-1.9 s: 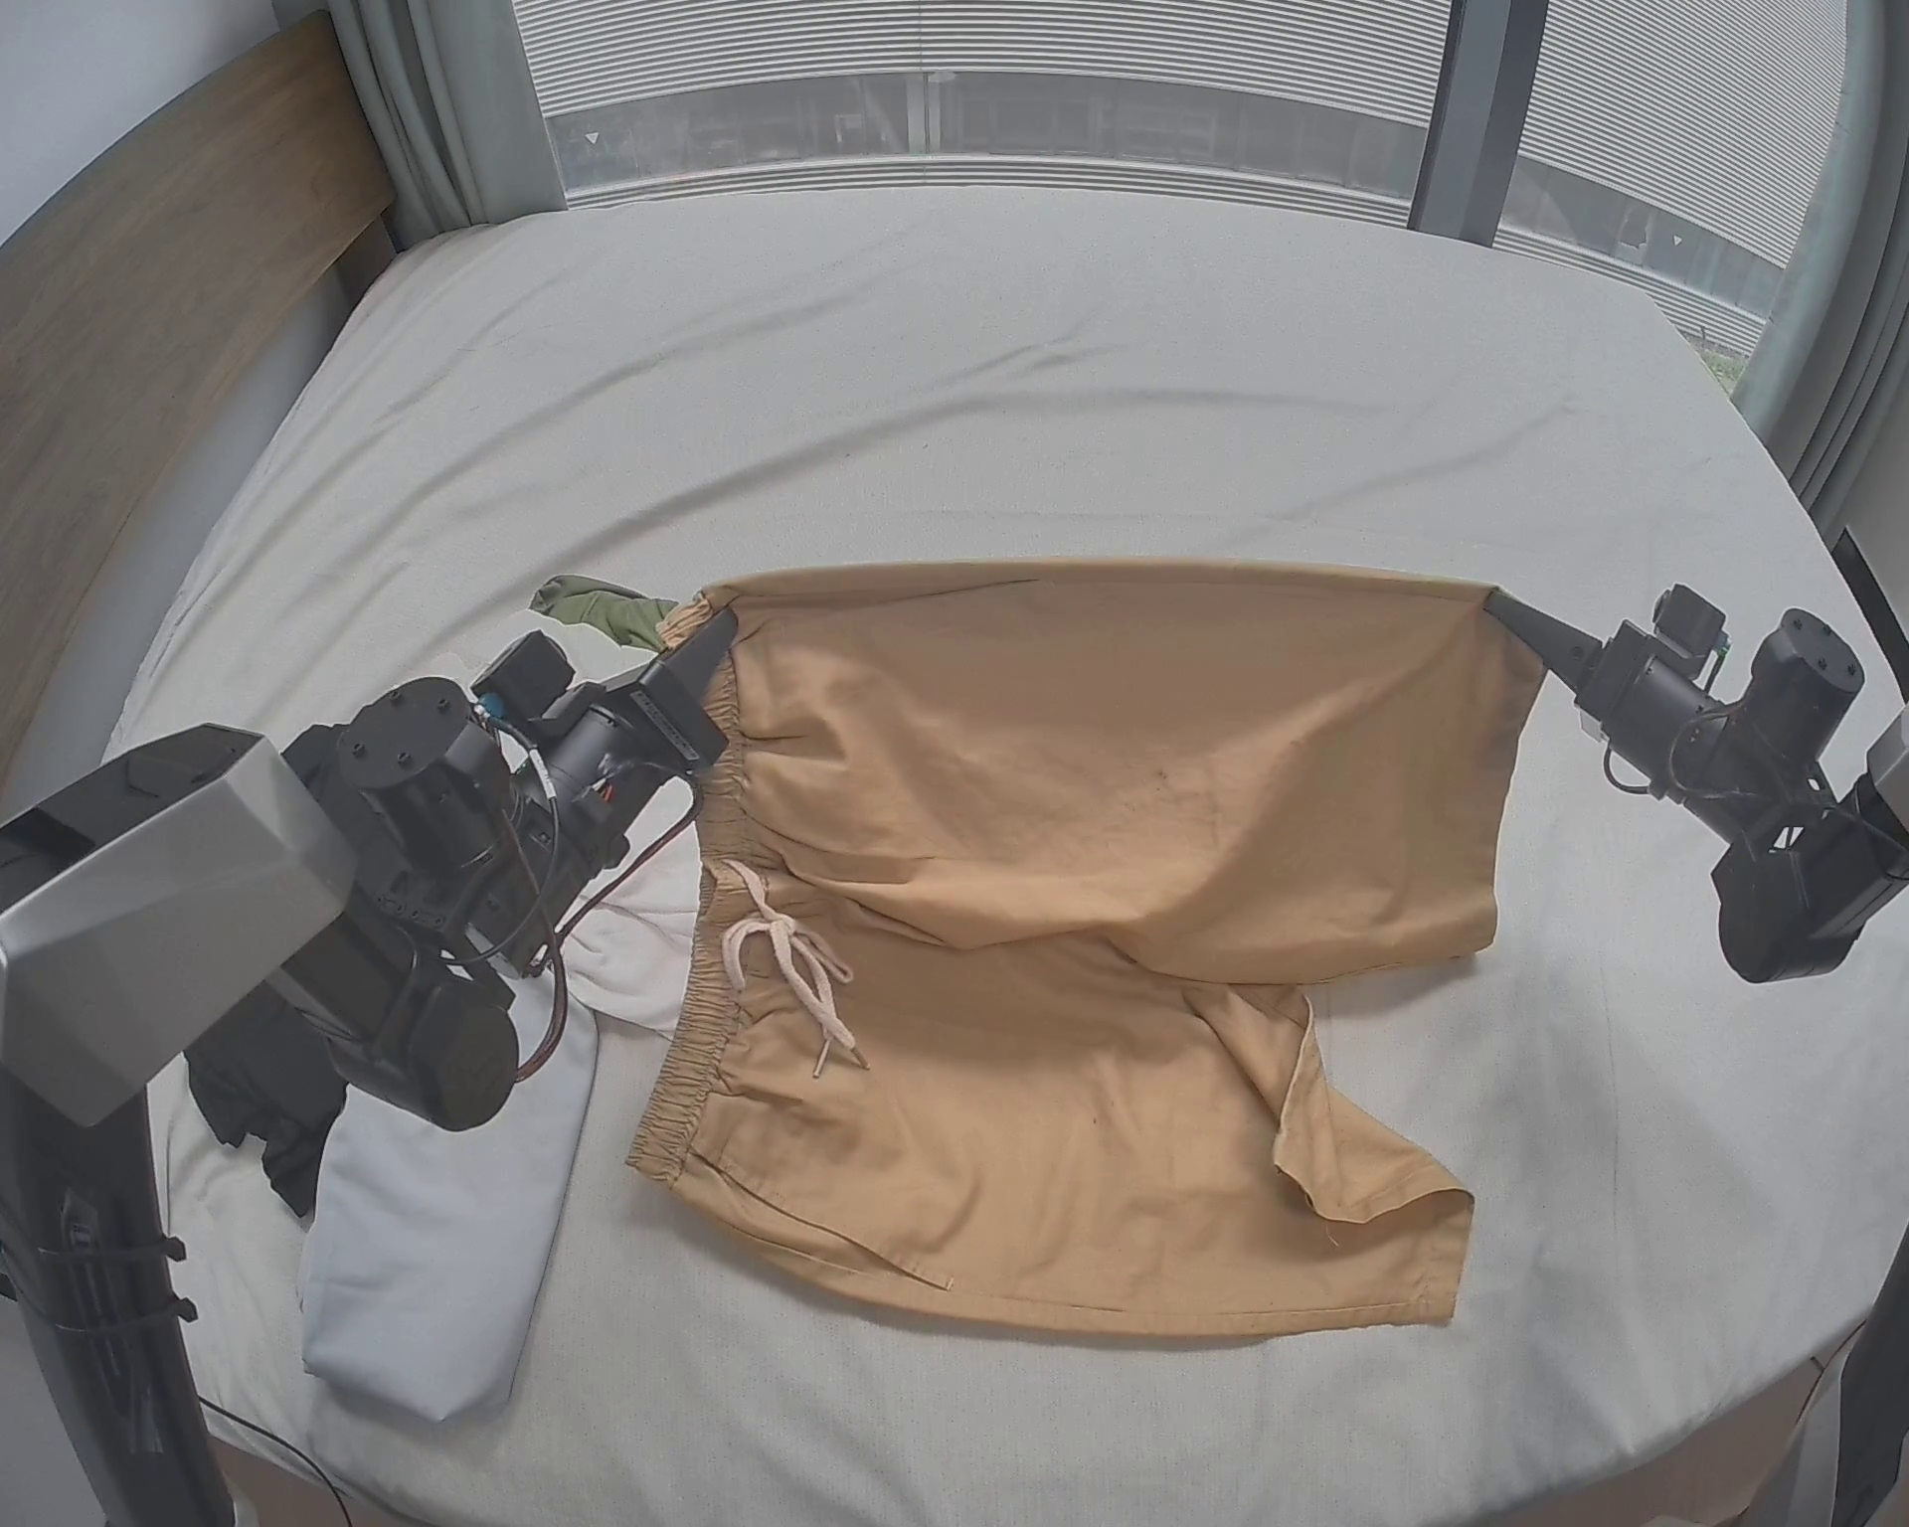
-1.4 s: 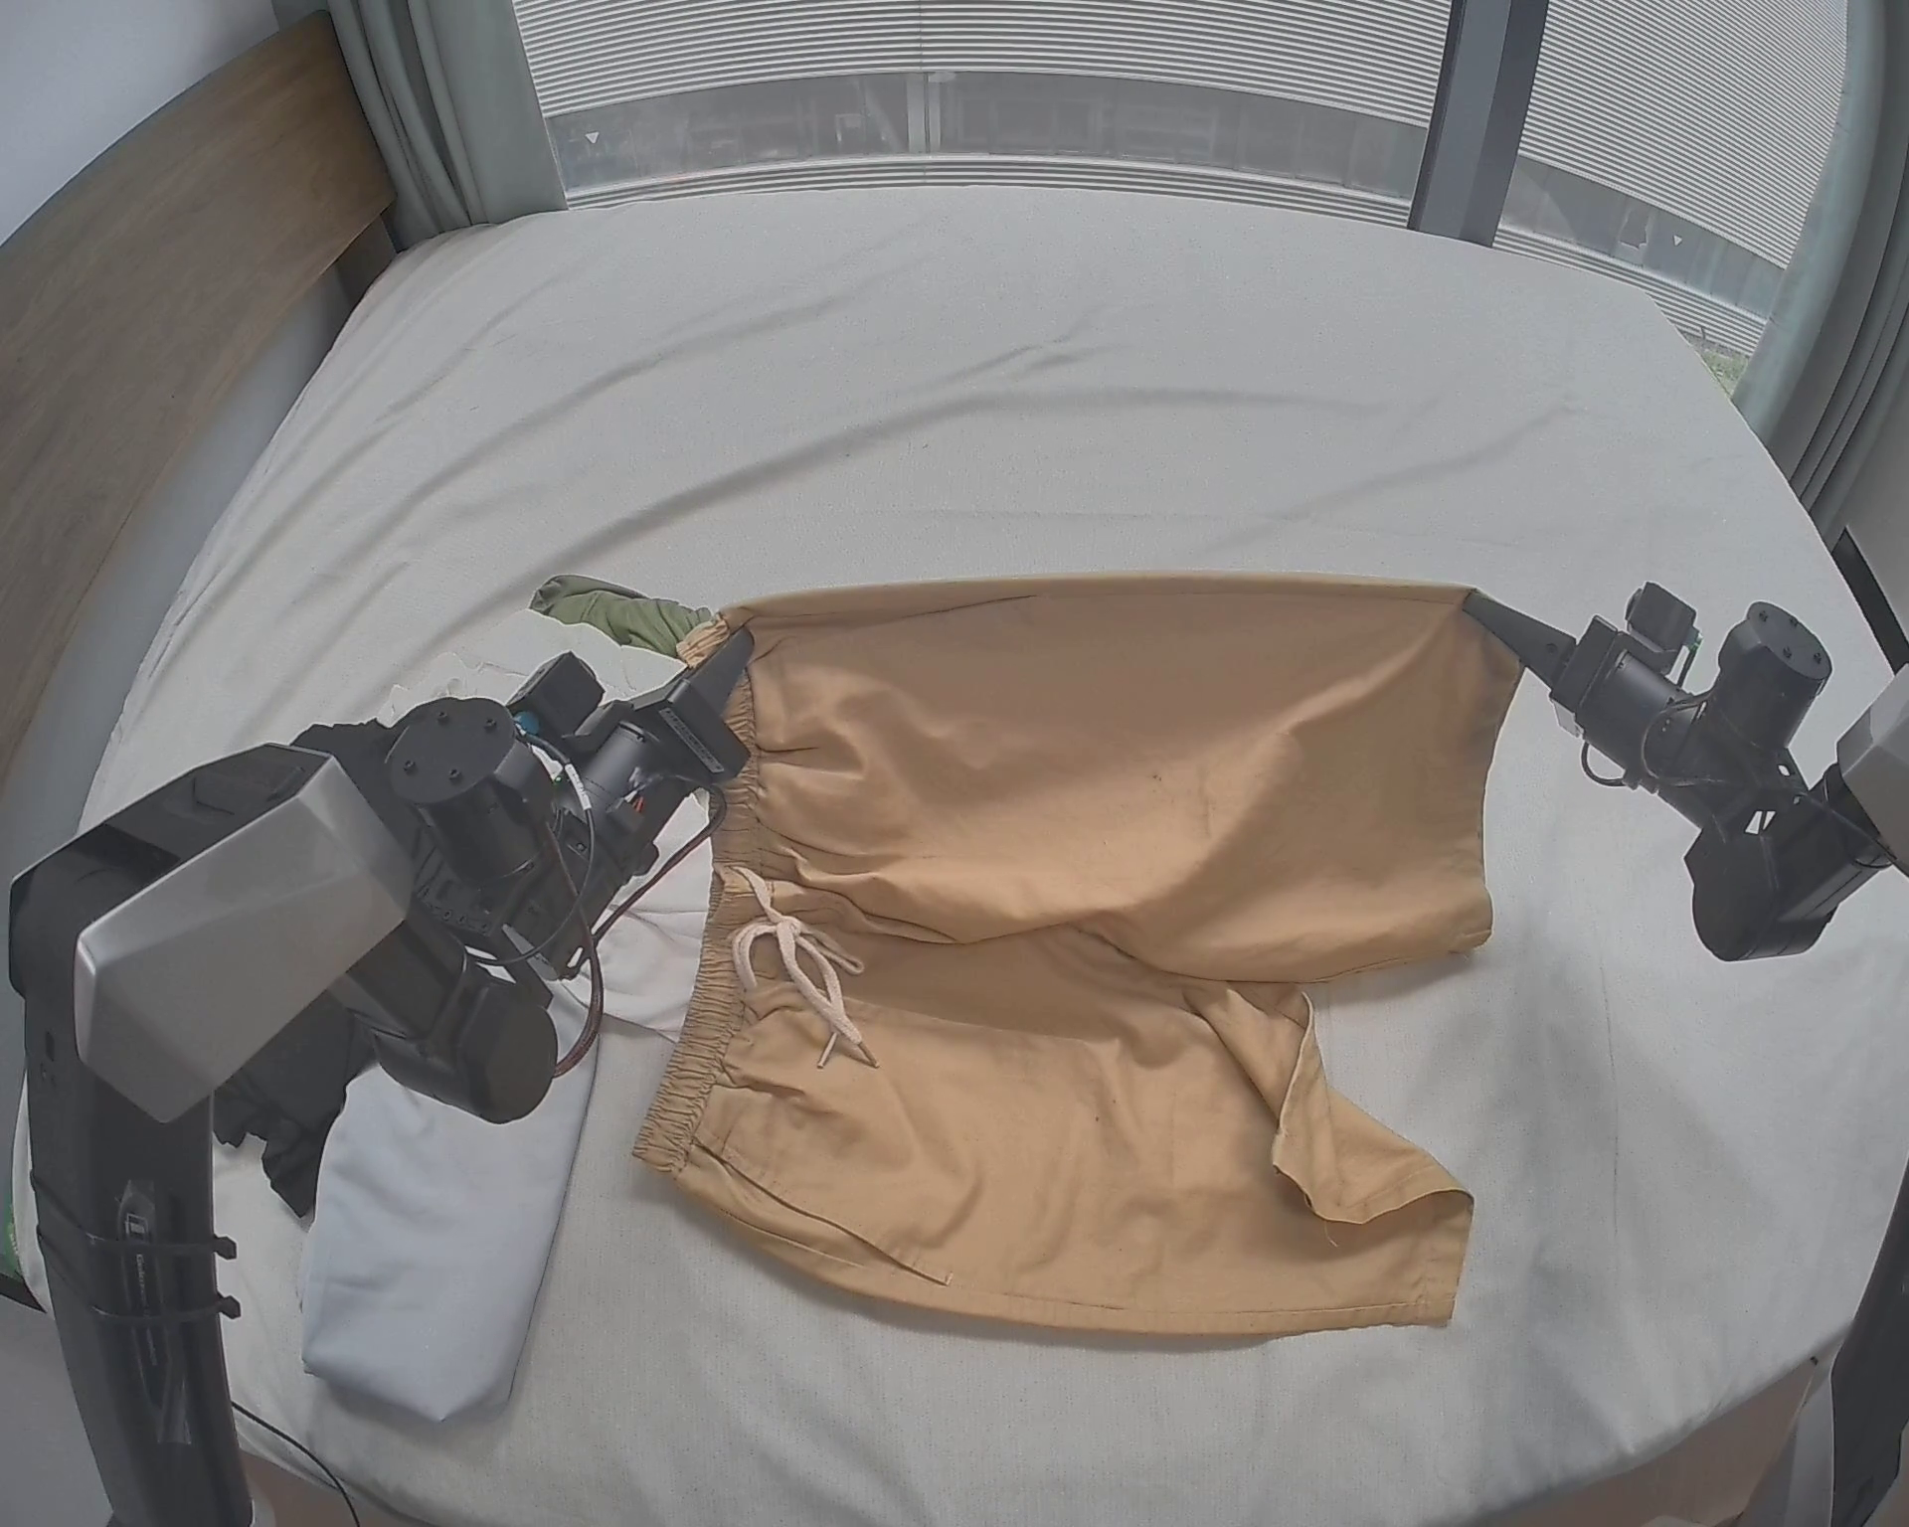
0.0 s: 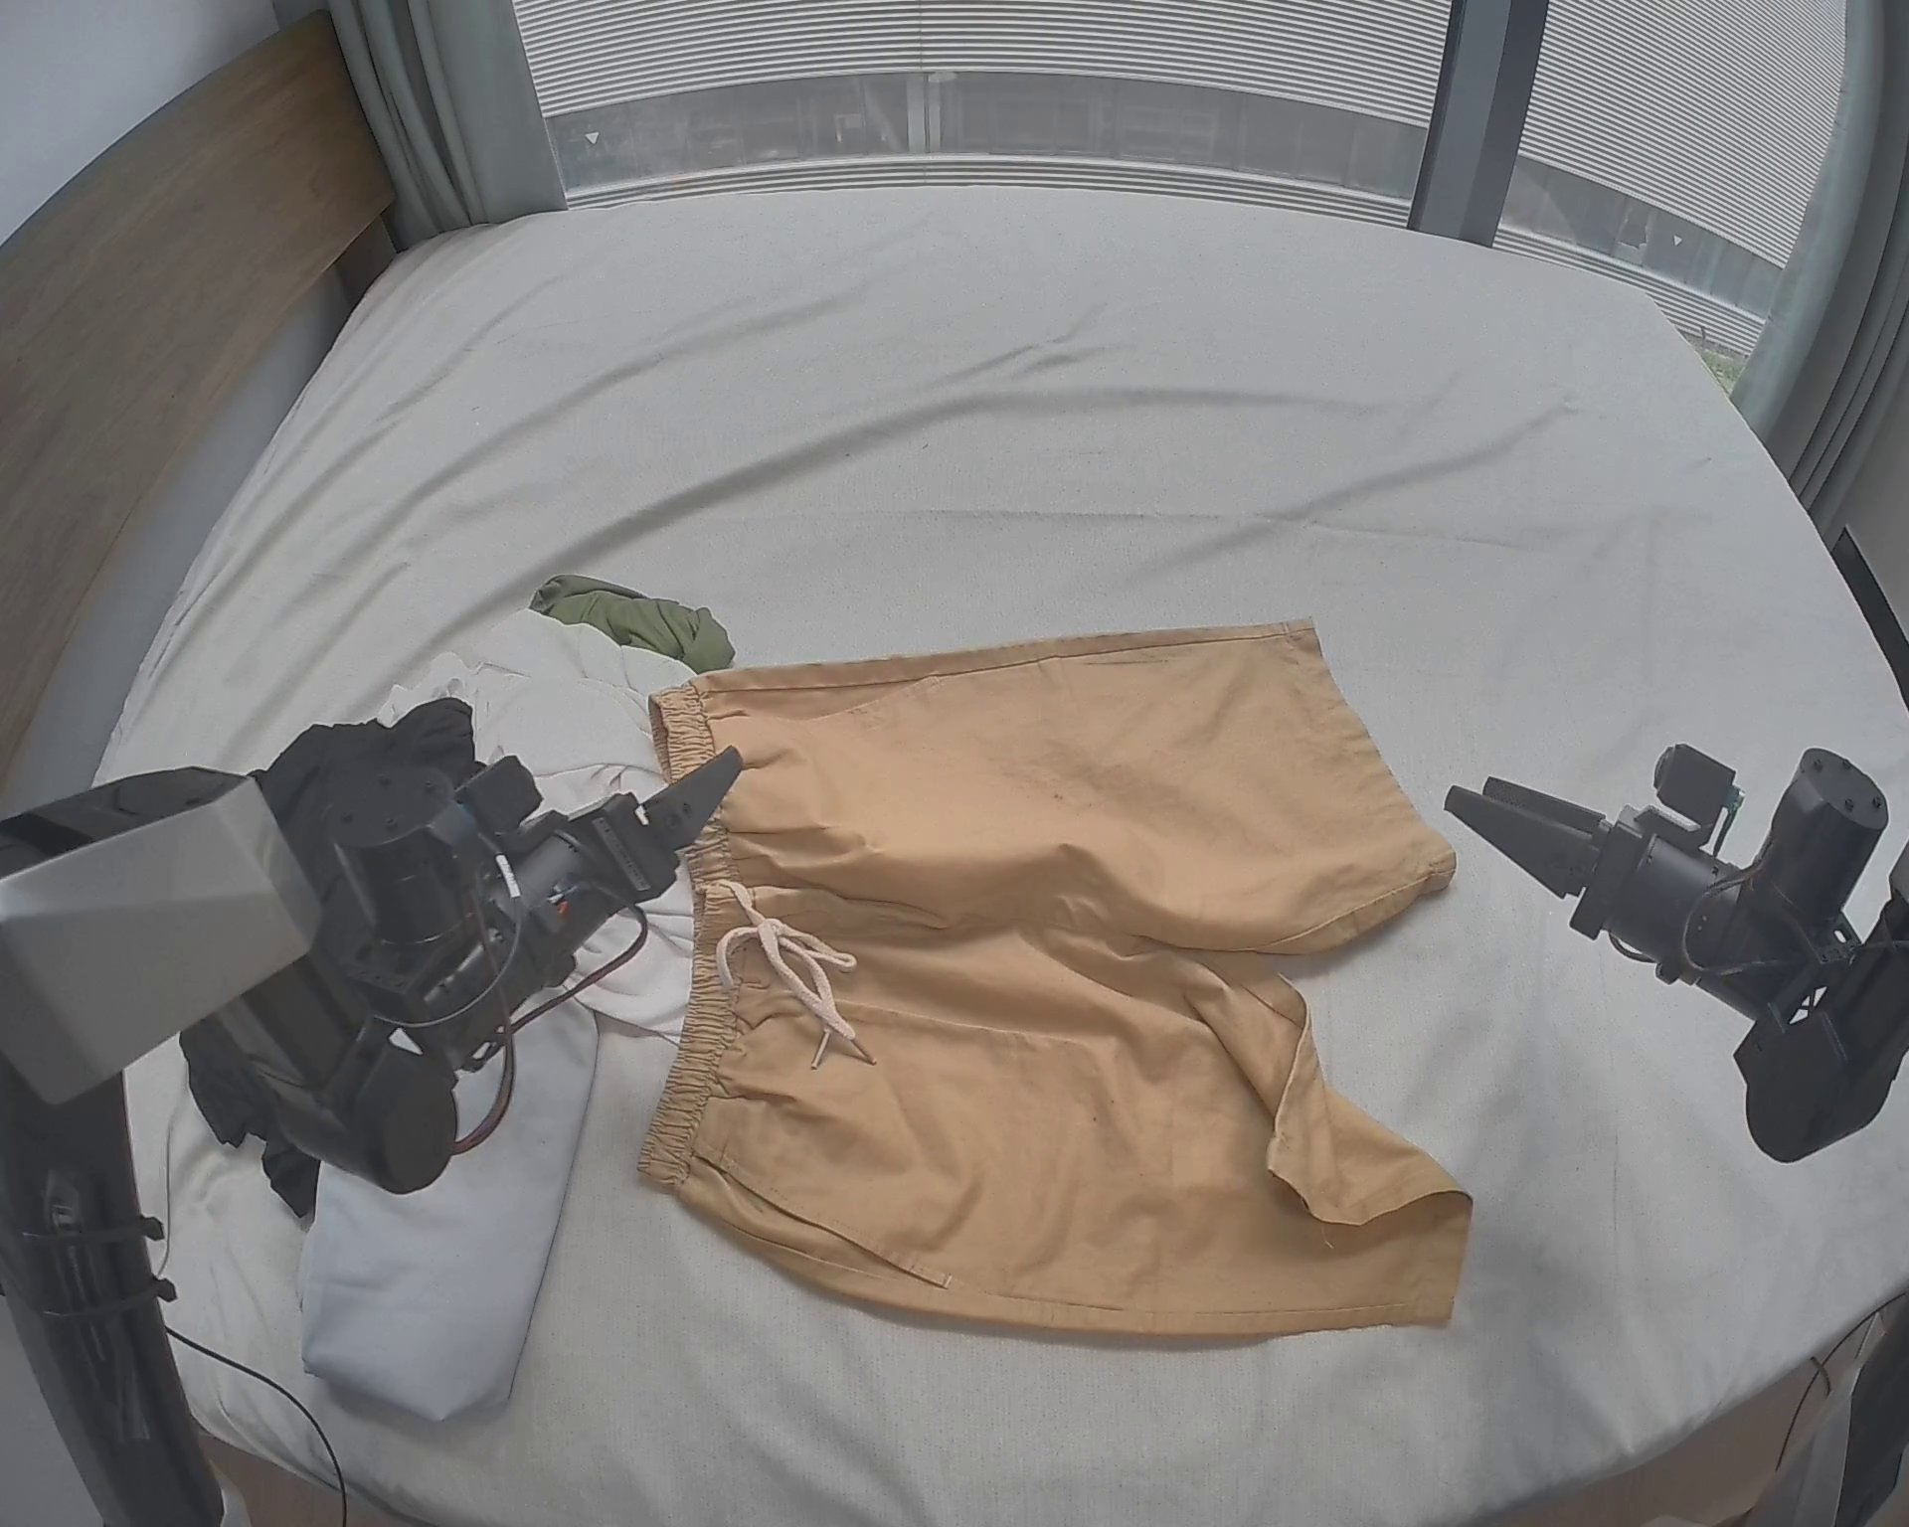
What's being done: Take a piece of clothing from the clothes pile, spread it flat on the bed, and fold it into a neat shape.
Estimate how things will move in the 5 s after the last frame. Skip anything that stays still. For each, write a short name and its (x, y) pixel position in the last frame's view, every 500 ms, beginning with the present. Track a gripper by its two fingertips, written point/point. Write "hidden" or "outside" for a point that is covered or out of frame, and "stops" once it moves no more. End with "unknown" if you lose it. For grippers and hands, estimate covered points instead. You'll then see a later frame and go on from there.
robot's left gripper: (623, 800)/(721, 761) (550, 850)/(642, 851) (560, 923)/(659, 964) (568, 923)/(668, 967) (584, 949)/(684, 992) (585, 948)/(684, 991) (589, 948)/(689, 992) (590, 950)/(689, 993) (593, 954)/(692, 998) (604, 959)/(704, 1006) (608, 963)/(707, 1010)
robot's right gripper: (1454, 794)/(1492, 781) (1391, 894)/(1443, 843) (1316, 1014)/(1373, 940) (1269, 1123)/(1328, 1044) (1240, 1184)/(1302, 1110) (1232, 1180)/(1294, 1107) (1168, 1259)/(1234, 1164) (1174, 1321)/(1240, 1229) (1245, 1179)/(1314, 1105) (1285, 1115)/(1355, 1050) (1288, 1113)/(1359, 1045)

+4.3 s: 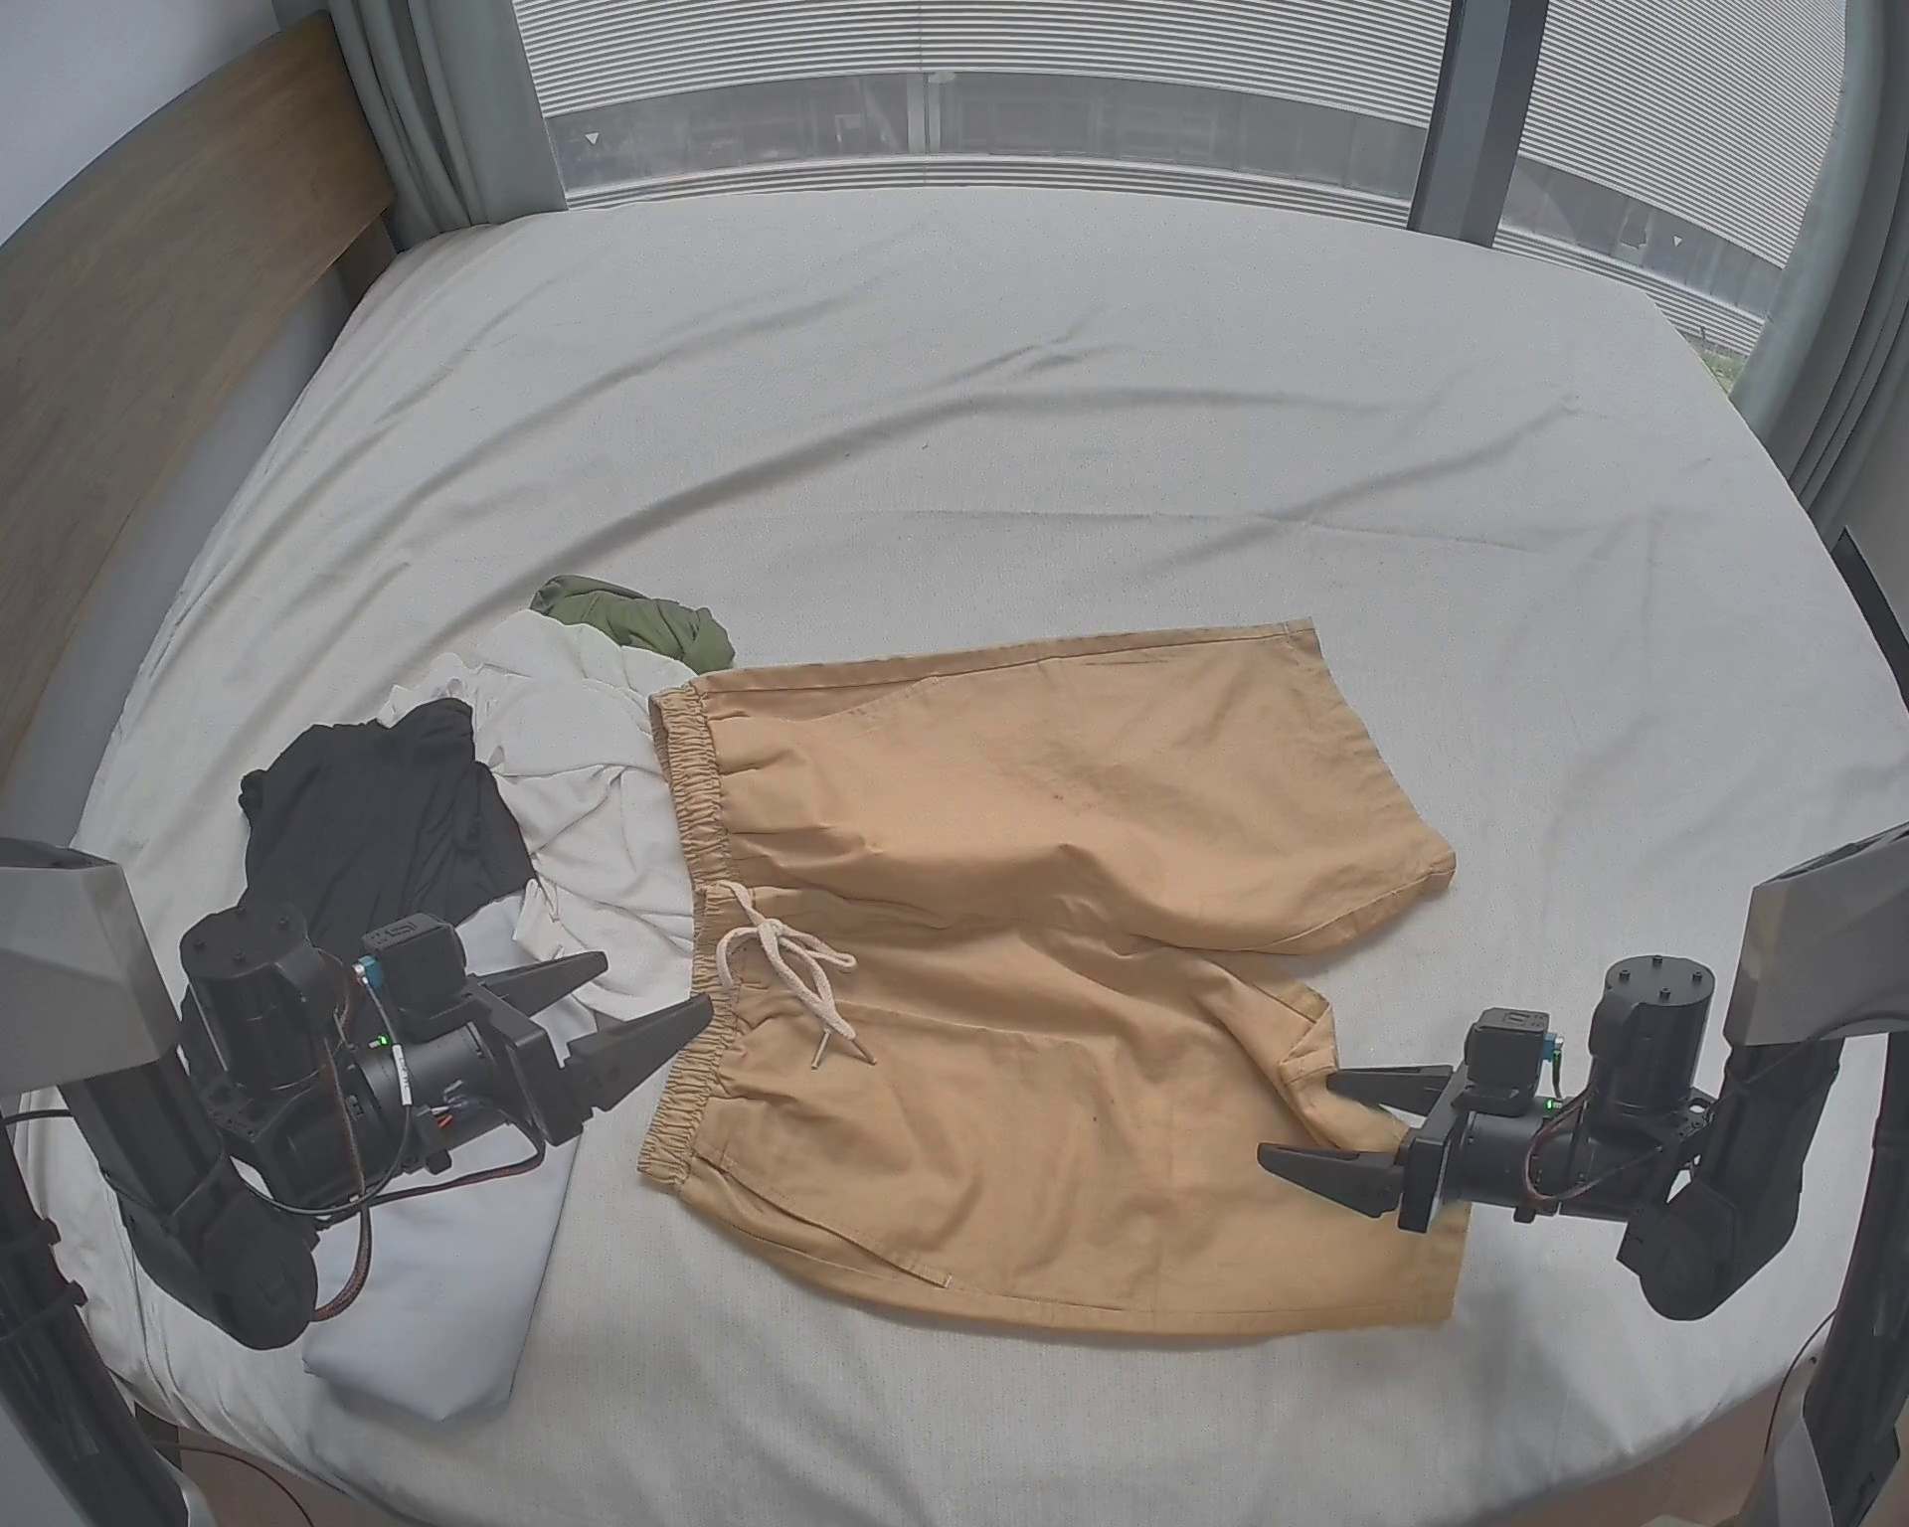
robot's left gripper: (602, 958)/(702, 1003) (607, 964)/(707, 1010) (611, 965)/(710, 1012) (614, 967)/(714, 1014) (615, 963)/(715, 1011) (627, 966)/(728, 1016) (656, 970)/(759, 1025) (655, 967)/(758, 1022) (655, 959)/(757, 1014) (652, 959)/(755, 1013) (652, 979)/(754, 1031)
robot's right gripper: (1267, 1137)/(1337, 1067) (1290, 1108)/(1361, 1043) (1250, 1160)/(1321, 1072) (1233, 1185)/(1299, 1099) (1268, 1141)/(1271, 1138) (1245, 1164)/(1300, 1087) (1218, 1214)/(1288, 1102) (1281, 1139)/(1284, 1135) (1370, 1067)/(1374, 1063) (1408, 1007)/(1412, 1004) (1451, 956)/(1454, 953)

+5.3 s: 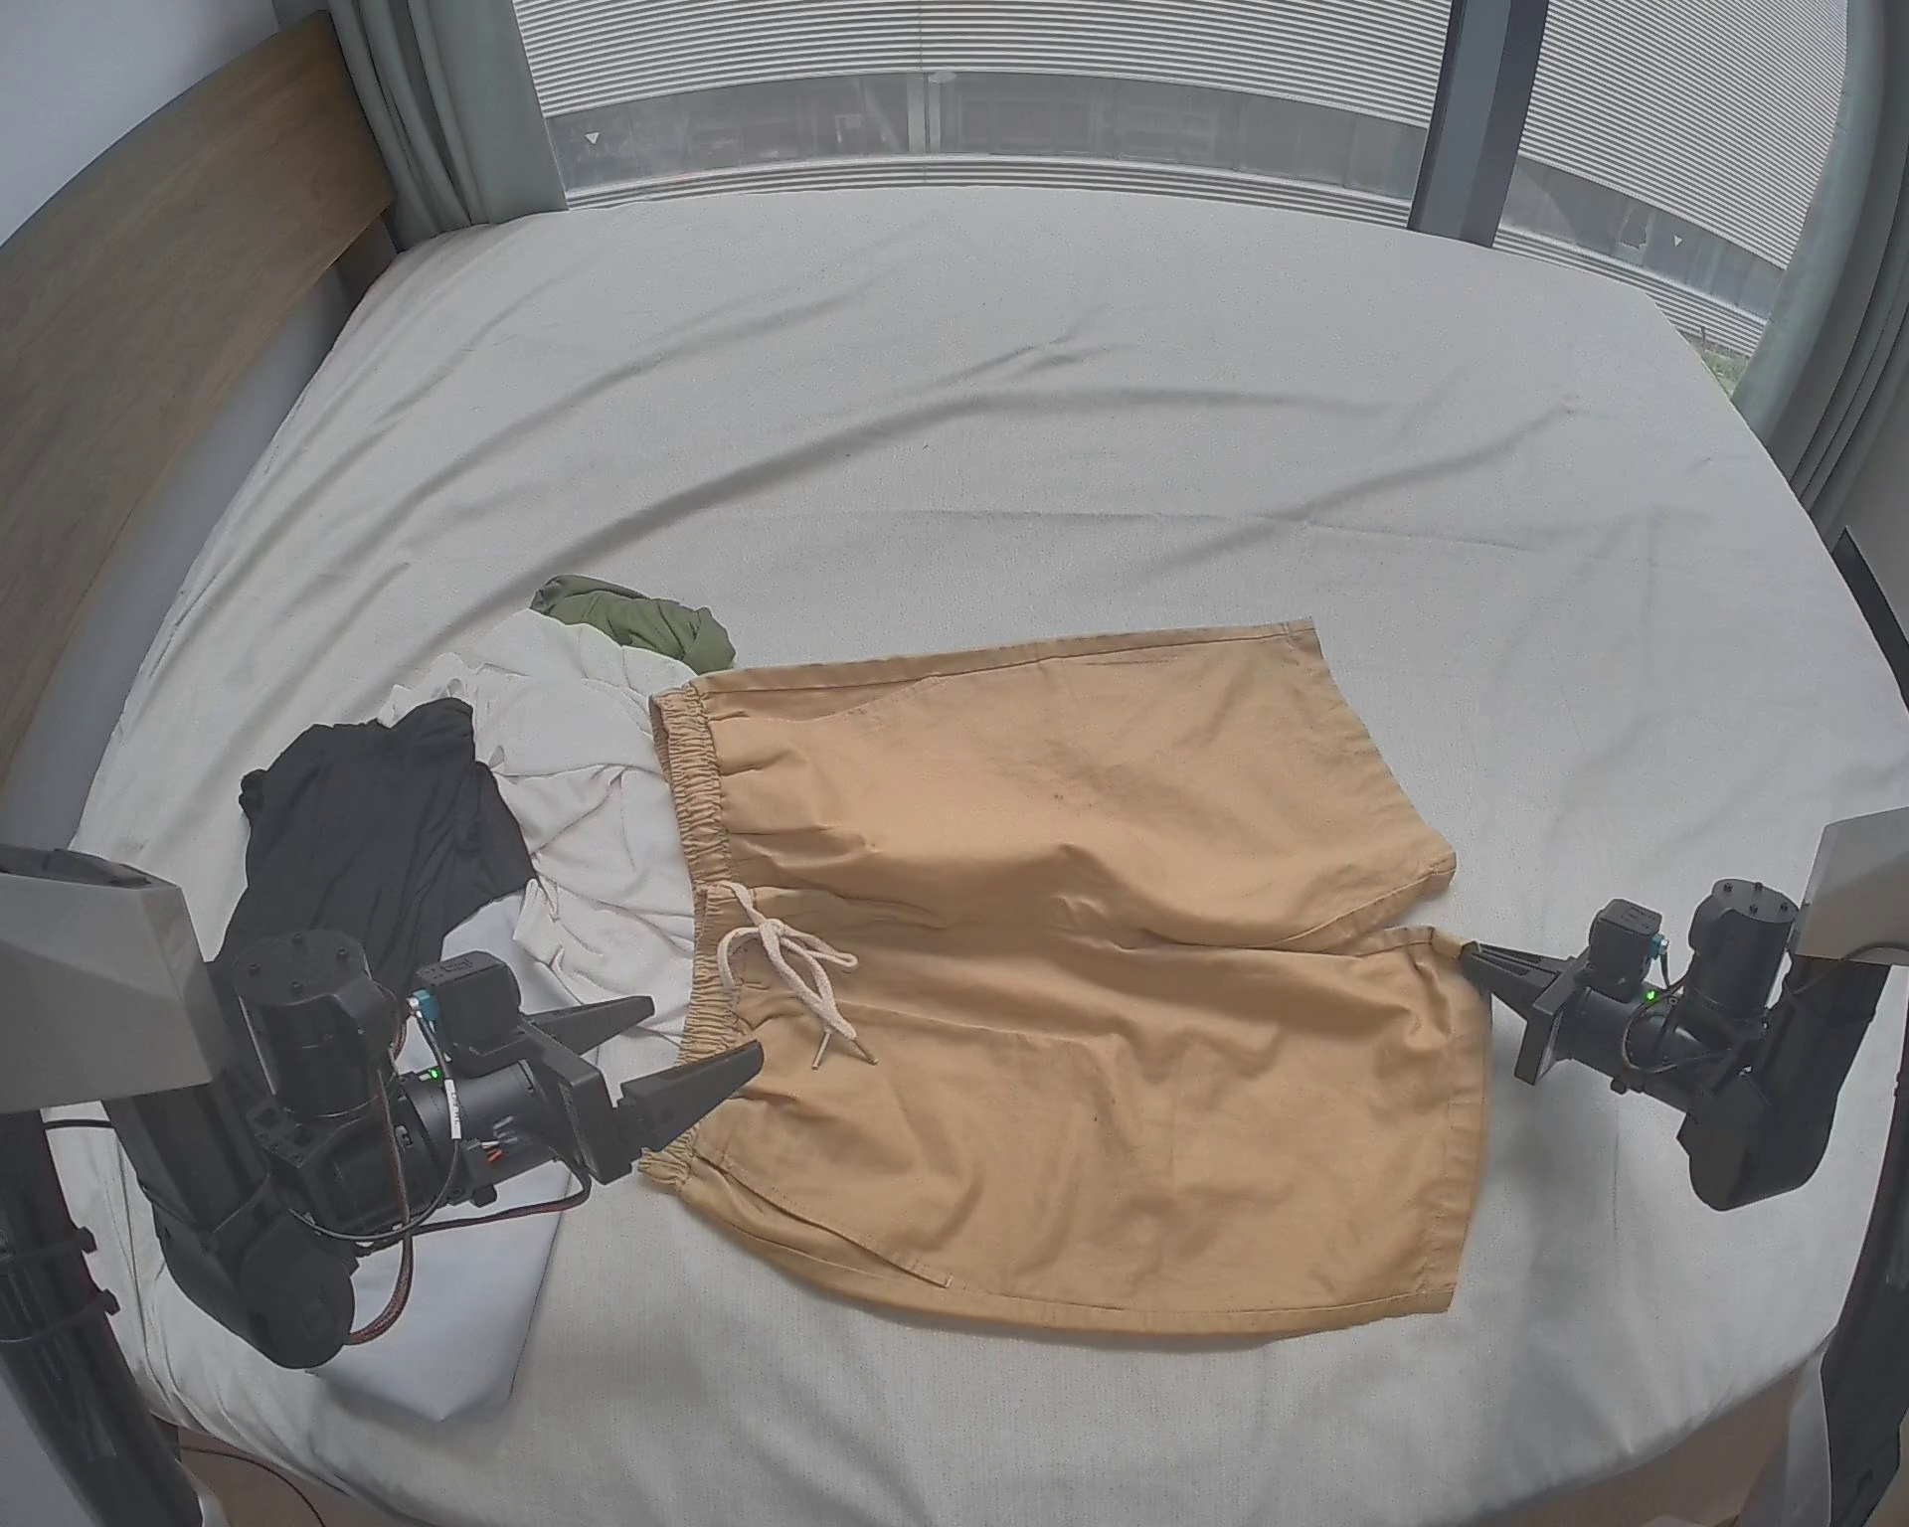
robot's left gripper: (649, 1004)/(753, 1052) (650, 1022)/(754, 1069) (627, 1031)/(730, 1075) (605, 1115)/(708, 1156) (595, 1160)/(695, 1189) (615, 1148)/(713, 1155) (641, 1143)/(718, 1140) (690, 1157)/(696, 1157) (692, 1147)/(699, 1147) stops
robot's right gripper: (1473, 945)/(1476, 942) (1472, 935)/(1482, 927) (1477, 891)/(1558, 840) (1481, 864)/(1563, 812) (1476, 867)/(1558, 814) (1474, 869)/(1556, 816) (1472, 874)/(1553, 822) (1464, 922)/(1544, 868) (1408, 1111)/(1486, 1055) (1411, 1219)/(1488, 1161) (1390, 1298)/(1466, 1238)

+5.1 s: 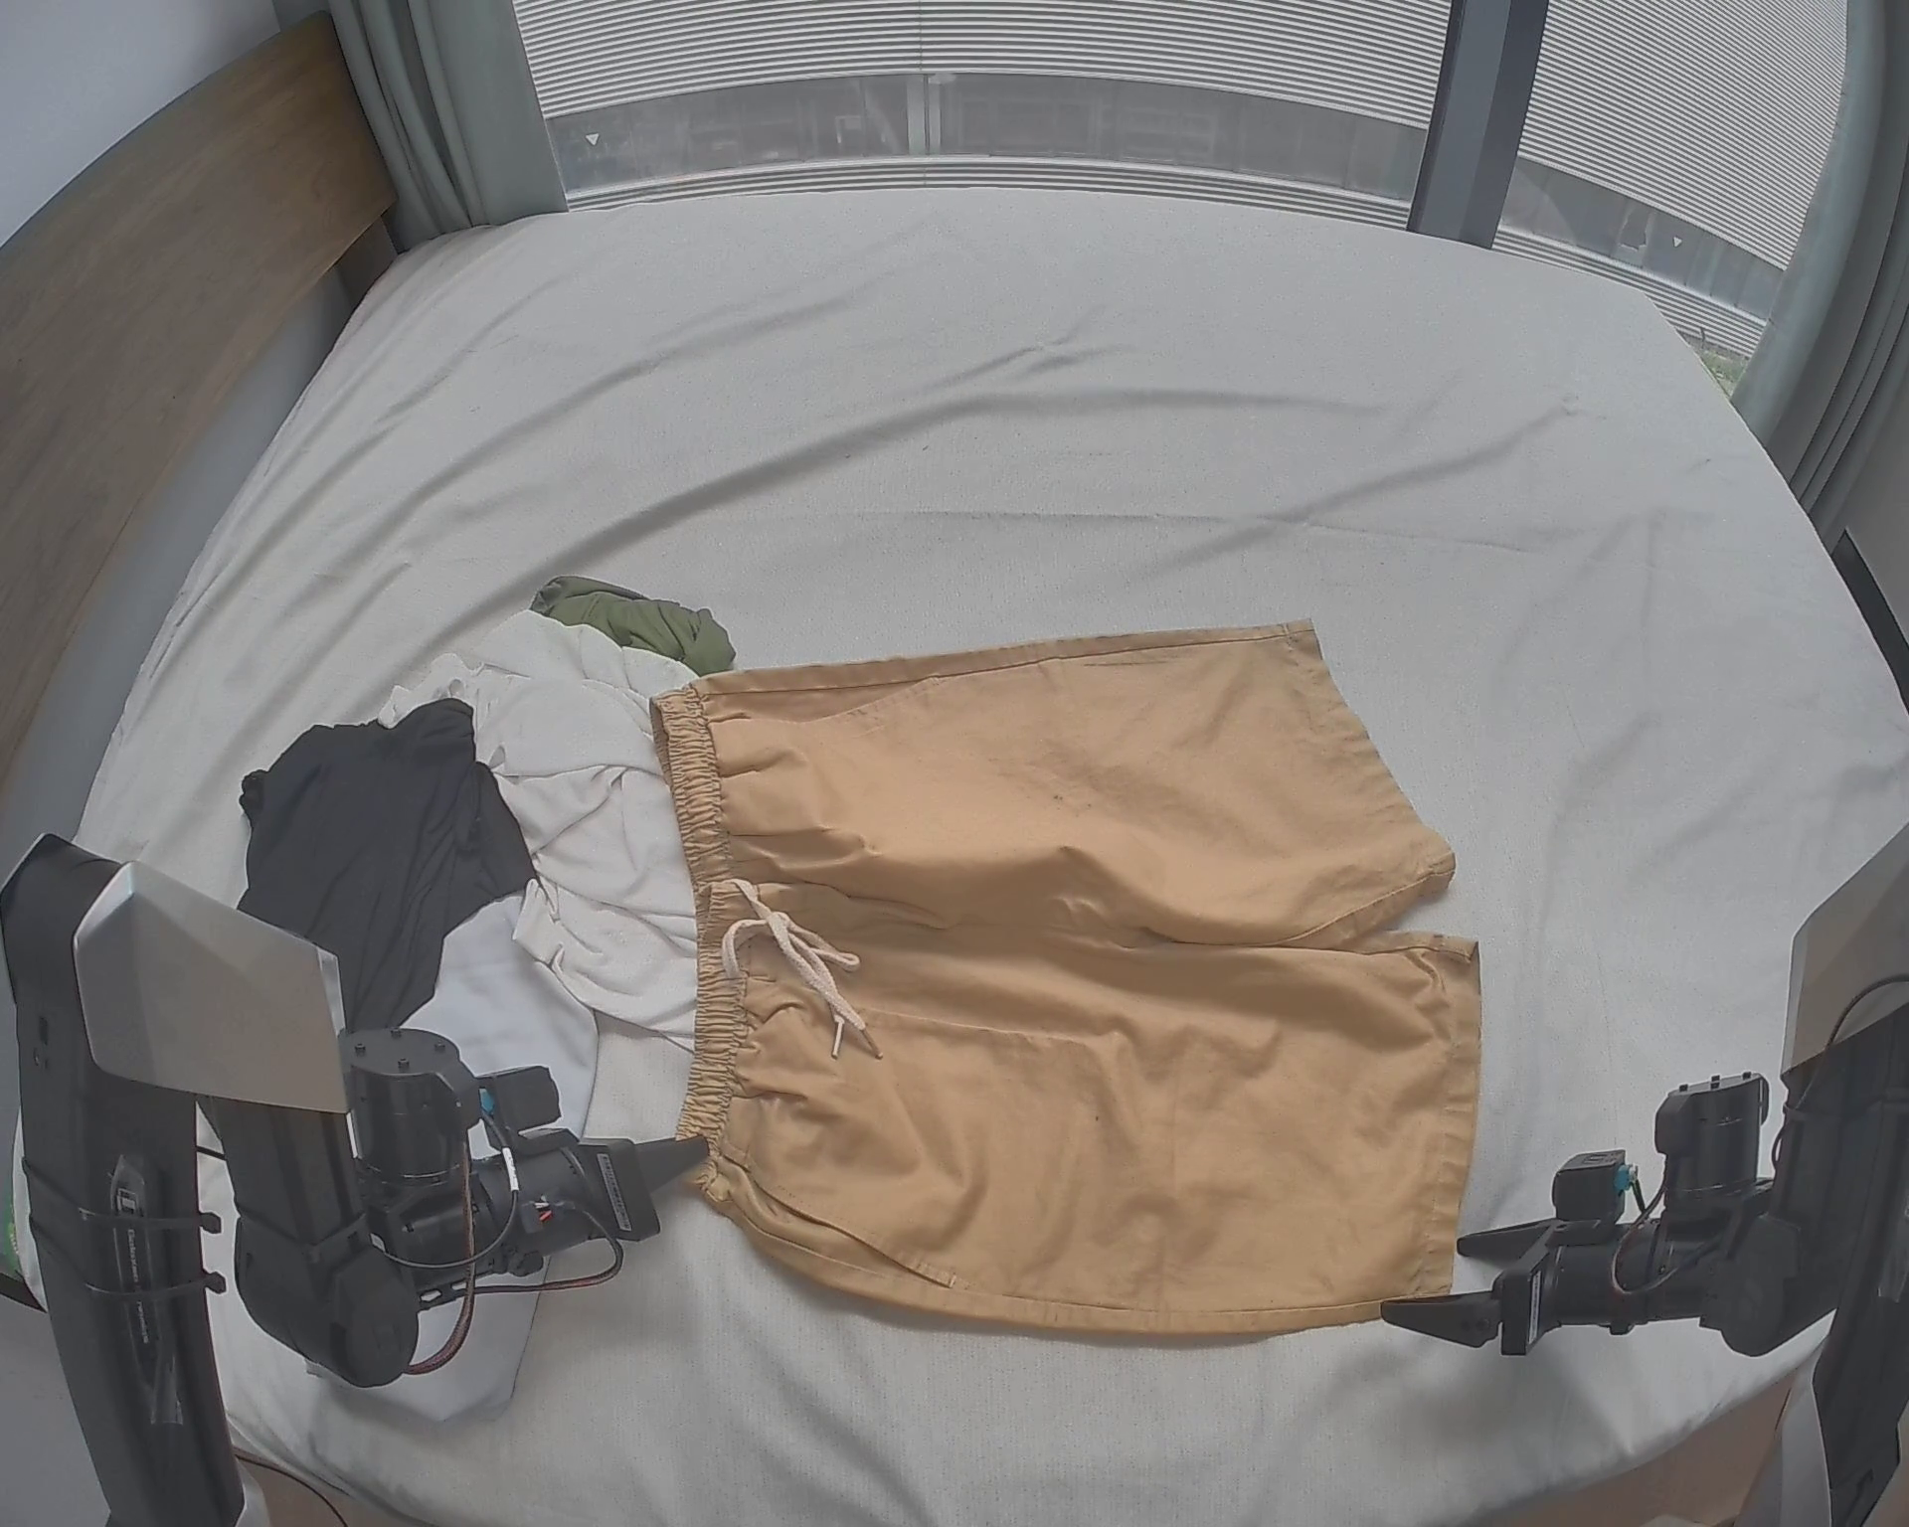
tan drawstring shorts: (1068, 981) (1070, 986) (1072, 990) (1074, 998) (1074, 1022) (1077, 1048) (1077, 1086) (1074, 1098) (1074, 1074) (1070, 1043) (1068, 1006)
robot's left gripper: (697, 1143)/(703, 1143) (697, 1142)/(703, 1143) (695, 1148)/(702, 1148) (689, 1205)/(695, 1206) (673, 1271)/(680, 1273) (676, 1313)/(683, 1315) (667, 1382)/(675, 1385) (667, 1374)/(674, 1377) (686, 1261)/(693, 1264) (711, 1212)/(718, 1214) (711, 1129)/(717, 1130)
robot's right gripper: (1385, 1307)/(1461, 1246) (1384, 1303)/(1434, 1260) (1406, 1286)/(1410, 1282) (1408, 1320)/(1412, 1316) (1424, 1324)/(1428, 1321) (1436, 1365)/(1440, 1361) (1445, 1408)/(1449, 1404) (1449, 1394)/(1453, 1390) (1443, 1293)/(1446, 1289) (1448, 1152)/(1451, 1149) (1446, 1077)/(1450, 1075)

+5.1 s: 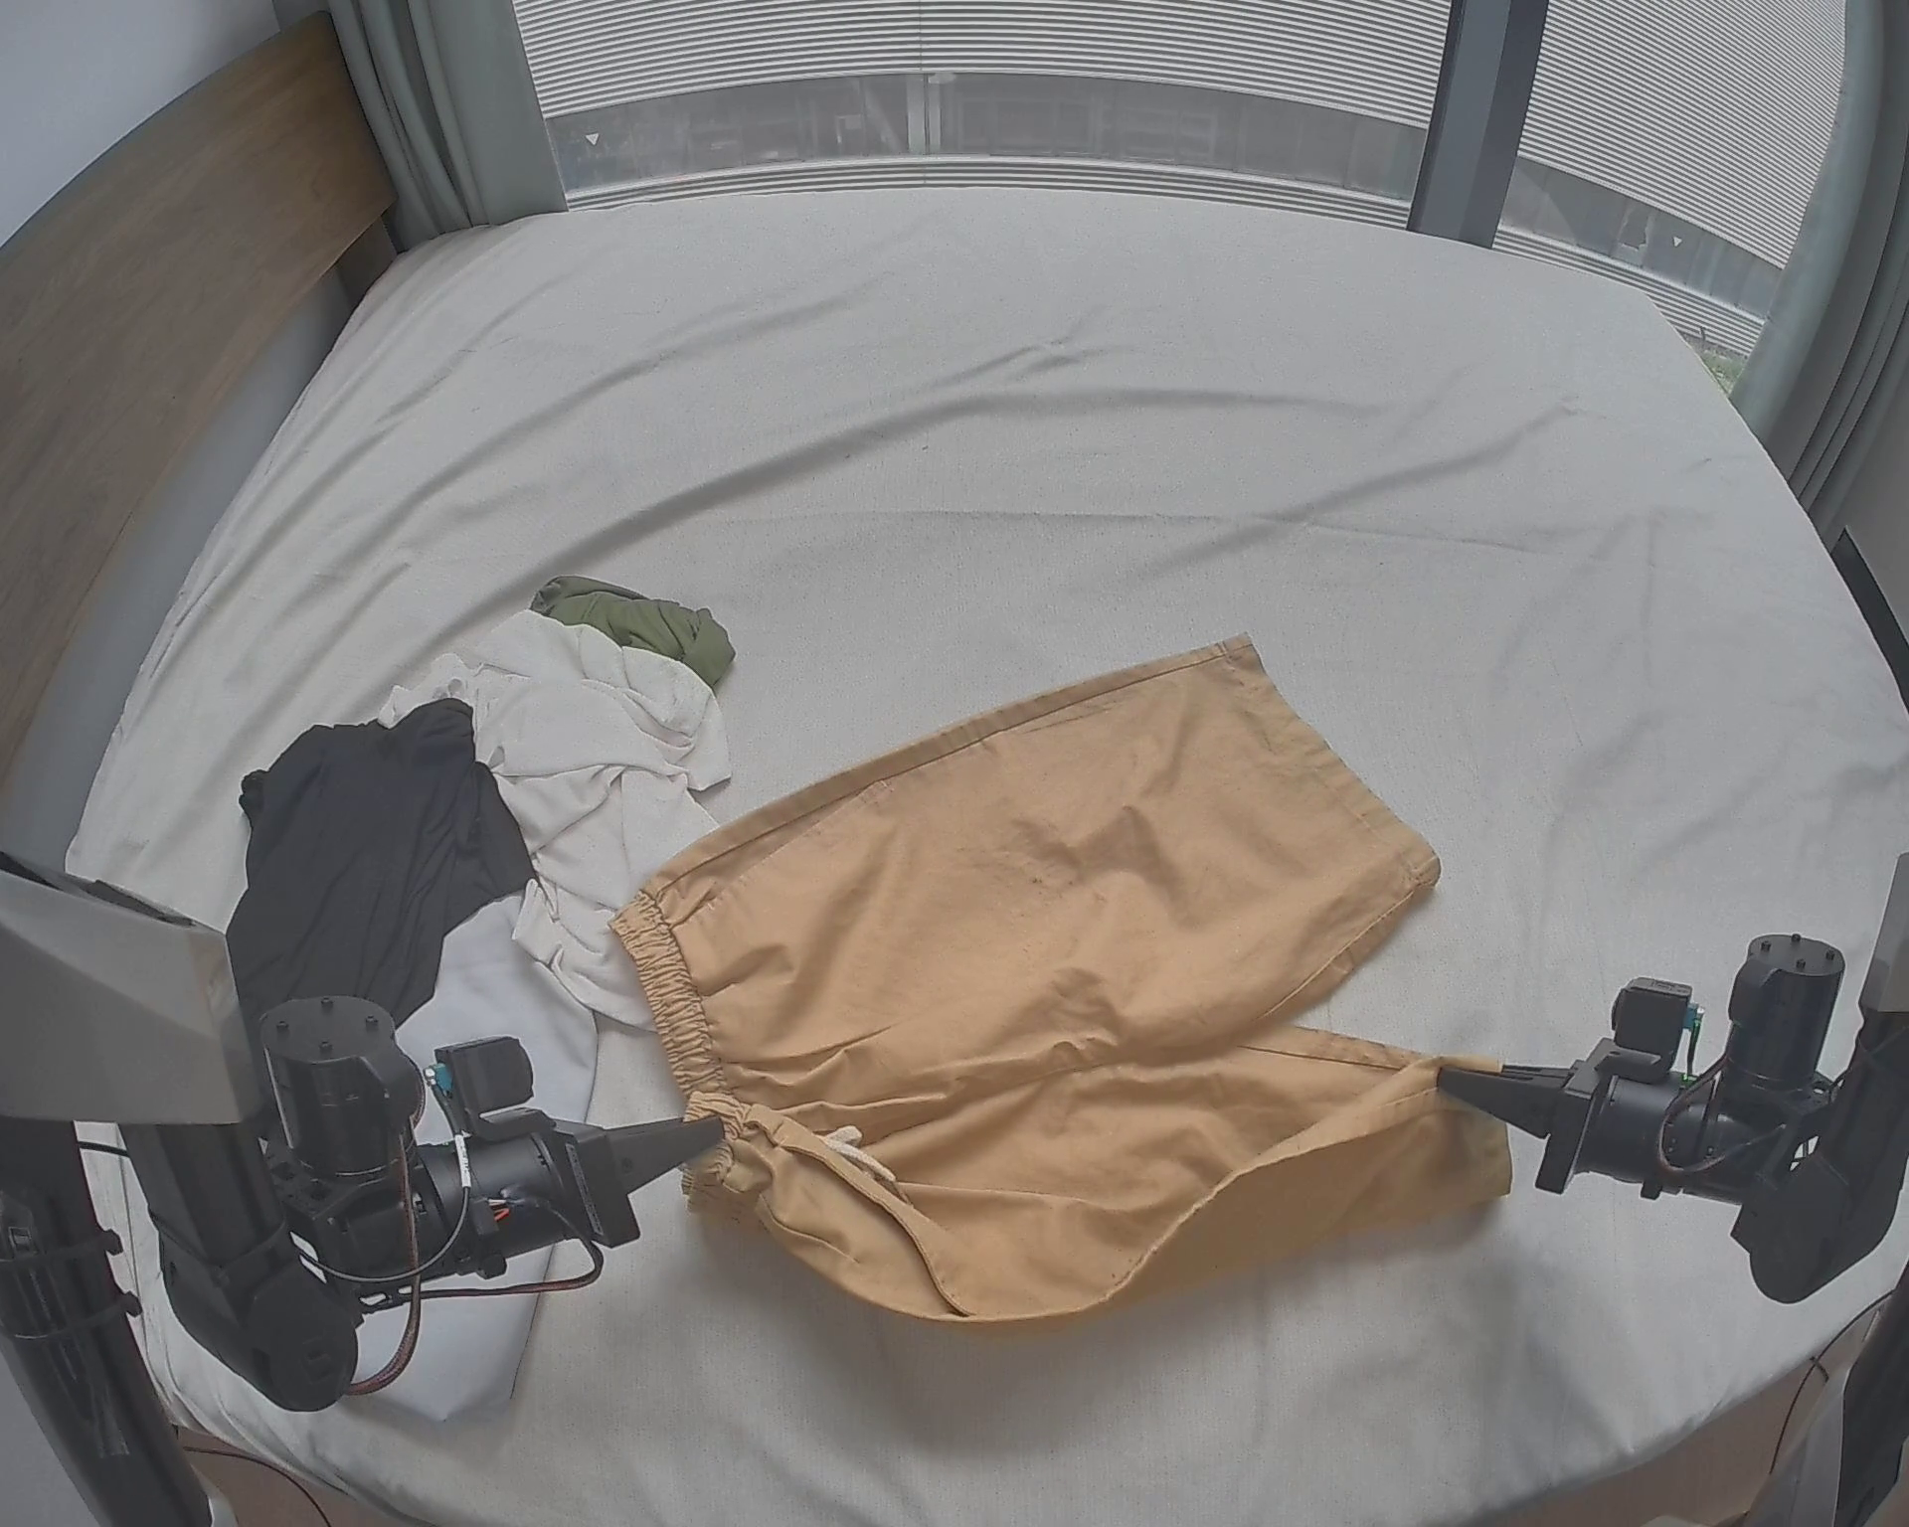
tan drawstring shorts: (1068, 999) (1068, 978) (1068, 956) (1068, 935) (1068, 920) (1066, 908) (1063, 897) (1057, 890) (1054, 889) (1053, 891) (1039, 901)
robot's left gripper: (709, 1123)/(715, 1124) (694, 1082)/(700, 1083) (678, 1028)/(685, 1028) (671, 1011)/(677, 1011) (666, 996)/(673, 995) (651, 993)/(657, 992) (643, 969)/(649, 967) (619, 947)/(626, 945) (610, 949)/(616, 947) (607, 956)/(622, 951) (563, 936)/(647, 902)
robot's right gripper: (1446, 1060)/(1449, 1058) (1447, 982)/(1451, 980) (1419, 899)/(1423, 898) (1404, 796)/(1408, 795) (1392, 713)/(1396, 712) (1369, 669)/(1373, 669) (1351, 630)/(1355, 630) (1322, 608)/(1326, 608) (1303, 608)/(1307, 609) (1296, 608)/(1300, 608) (1254, 577)/(1333, 588)

